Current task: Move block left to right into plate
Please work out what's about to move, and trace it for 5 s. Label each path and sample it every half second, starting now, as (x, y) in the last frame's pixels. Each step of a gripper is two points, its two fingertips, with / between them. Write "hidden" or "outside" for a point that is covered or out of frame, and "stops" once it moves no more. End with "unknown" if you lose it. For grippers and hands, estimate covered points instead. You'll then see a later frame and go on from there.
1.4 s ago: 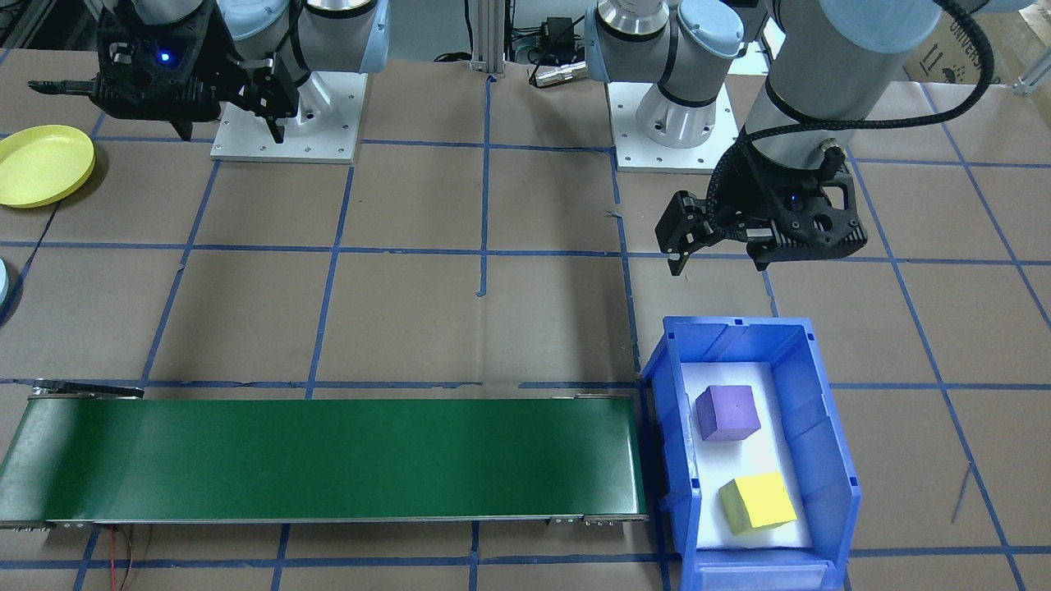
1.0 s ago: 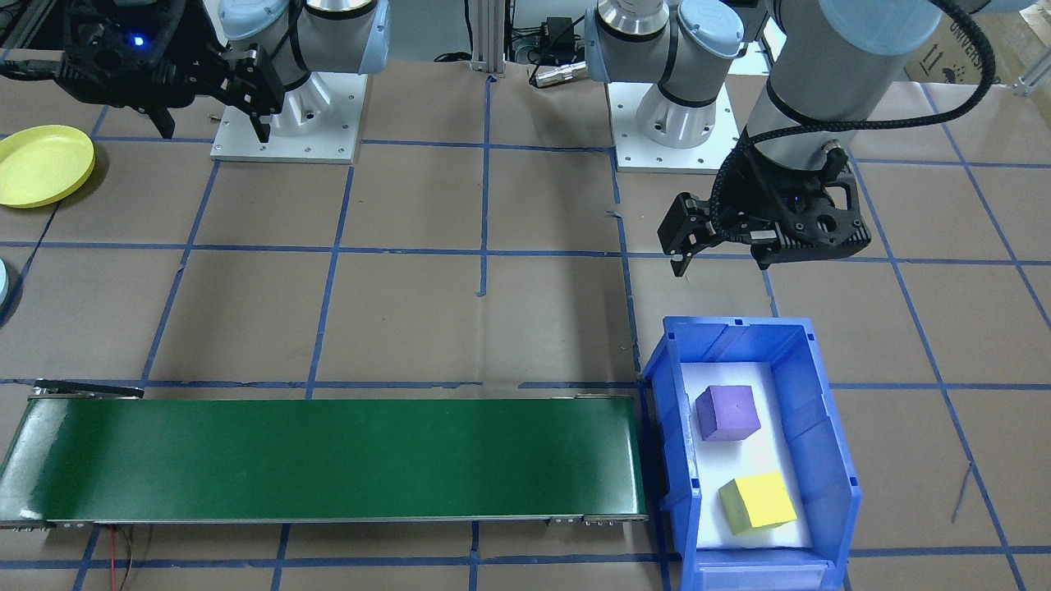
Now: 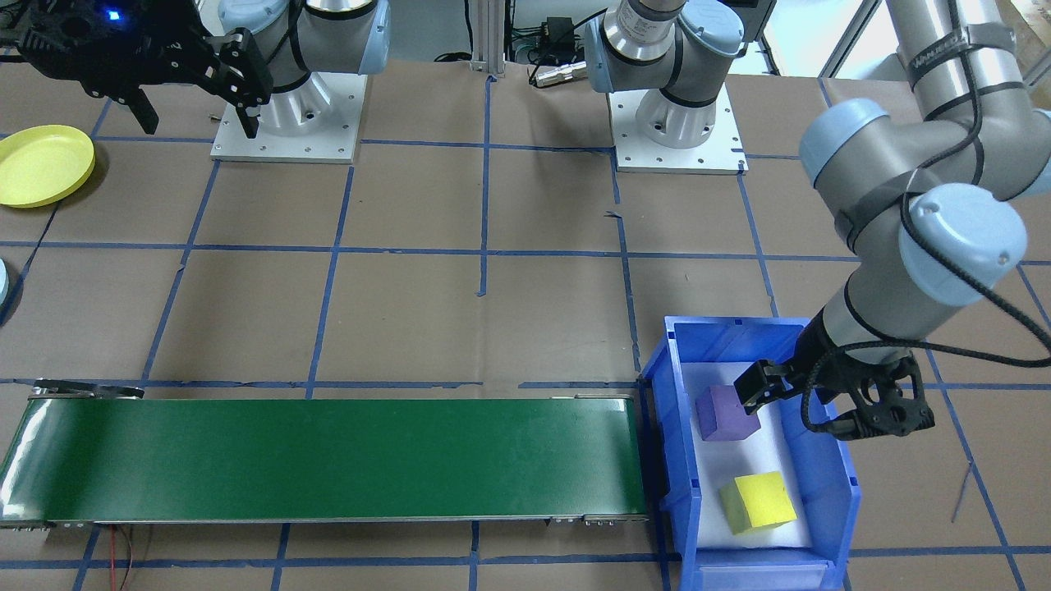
purple block: (728, 412) (728, 412) (728, 412) (698, 407) (655, 399) (618, 403) (593, 426) (568, 449) (542, 454) (516, 454) (491, 453)
robot's left gripper: (819, 395)/(750, 405) (770, 400)/(712, 414) (753, 405)/(703, 417) (760, 416)/(723, 425) (743, 398)/(695, 403) (629, 407)/(583, 414) (611, 435)/(567, 442) (628, 437)/(557, 447) (734, 440)/(656, 451) (811, 474)/(738, 488) (802, 507)/(736, 522)
robot's right gripper: (251, 133)/(156, 130) (255, 136)/(161, 133) (270, 171)/(180, 171) (259, 188)/(168, 187) (266, 191)/(177, 191) (267, 194)/(177, 194) (266, 193)/(176, 193) (262, 194)/(173, 193) (261, 195)/(172, 194) (234, 221)/(147, 217) (205, 298)/(123, 295)

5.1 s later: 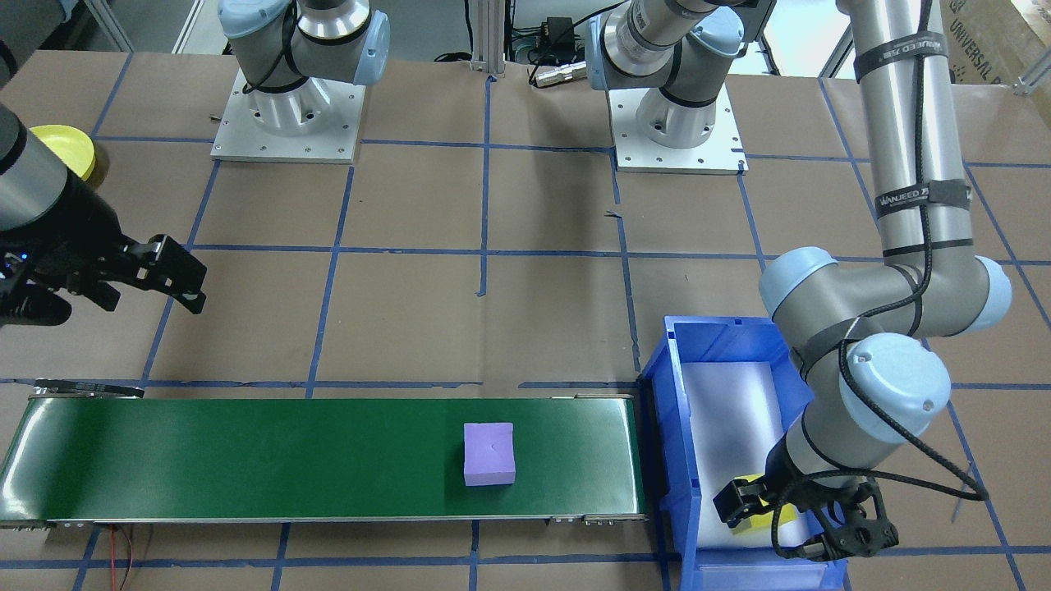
purple block: (488, 453) (461, 454) (435, 454) (408, 455) (382, 455) (354, 455) (327, 455) (299, 455) (271, 455) (242, 455) (214, 455)
yellow block: (757, 502) (769, 495) (781, 488) (731, 468) (651, 443) (593, 430) (571, 439) (549, 447) (521, 447) (493, 447) (465, 447)
robot's left gripper: (798, 507)/(733, 522) (769, 505)/(719, 515) (806, 495)/(748, 504) (708, 456)/(643, 460) (634, 422)/(578, 428) (633, 435)/(573, 440) (680, 429)/(603, 436) (744, 273)/(663, 283) (761, 202)/(686, 215) stops
robot's right gripper: (198, 307)/(117, 305) (131, 370)/(55, 370) (114, 406)/(40, 407) (105, 419)/(36, 421) (104, 444)/(38, 448) (115, 451)/(53, 457) (123, 450)/(62, 456) (128, 446)/(65, 456) (132, 446)/(70, 456) (139, 446)/(79, 457) (142, 446)/(83, 457)

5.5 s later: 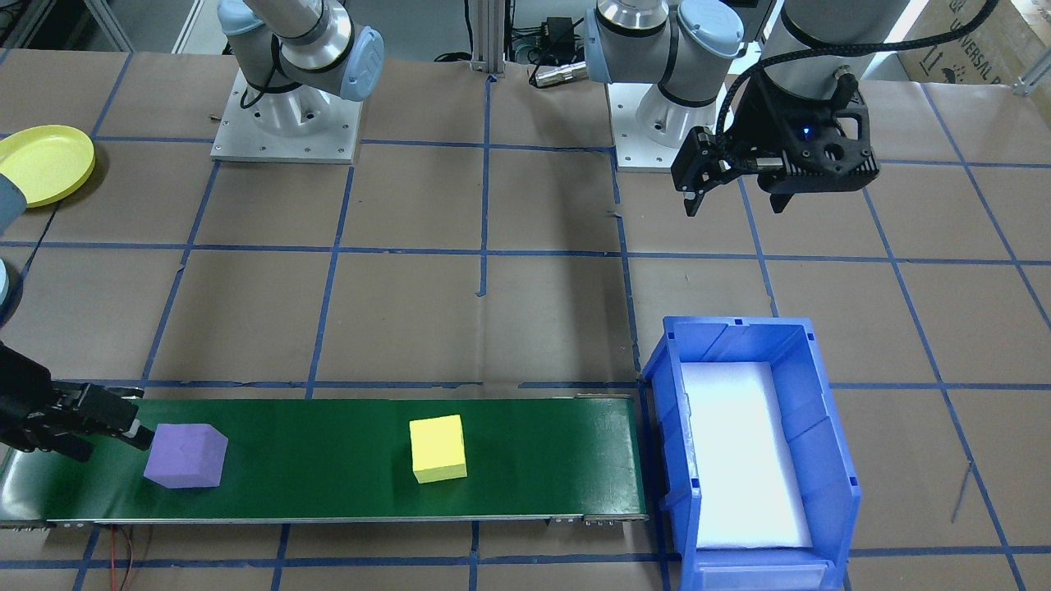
purple block: (186, 455) (157, 456) (128, 457) (98, 458) hidden hidden hidden hidden hidden hidden hidden
yellow block: (437, 448) (411, 448) (383, 449) (355, 449) (327, 450) (300, 449) (273, 448) (245, 449) (216, 449) (189, 450) (161, 450)
robot's right gripper: (151, 445)/(95, 456) (151, 447)/(94, 458) (151, 450)/(94, 460) (142, 460)/(85, 466) (74, 458)/(27, 459) outside outside outside outside outside outside

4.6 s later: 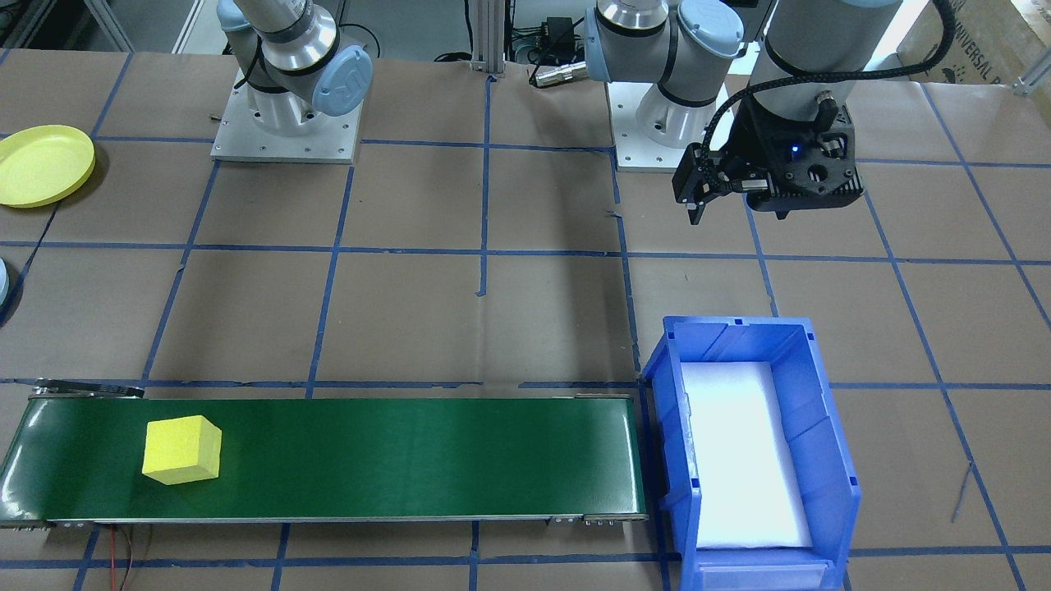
yellow block: (182, 450) (154, 450) (126, 450) (97, 450) (70, 447) (42, 444) (3, 376) (11, 270) (23, 162) (20, 152) (15, 152)
robot's left gripper: (777, 214)/(696, 220) (778, 213)/(697, 218) (780, 212)/(699, 217) (779, 207)/(699, 212) (781, 193)/(699, 198) (789, 194)/(707, 199) (788, 205)/(706, 209) stops
robot's right gripper: outside outside (47, 462)/outside (87, 464)/(25, 467) (110, 461)/(47, 464) (73, 447)/(28, 444) (5, 385)/outside (4, 224)/outside (41, 157)/(11, 149) (24, 139)/outside outside

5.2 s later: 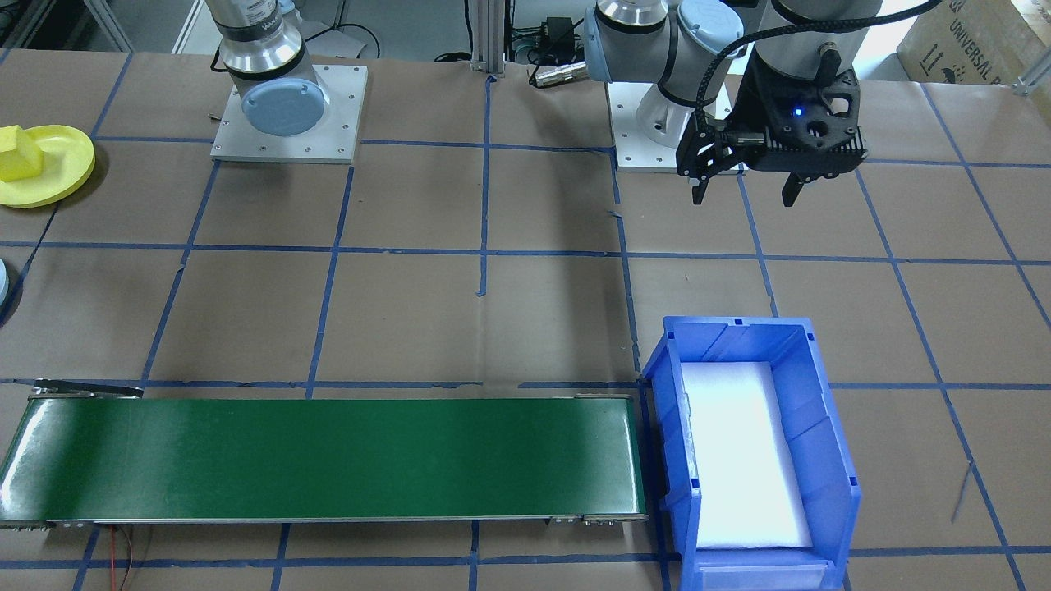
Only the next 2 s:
robot's right gripper: outside outside (117, 194)/(35, 177) (225, 199)/(135, 192) (248, 218)/(158, 213)

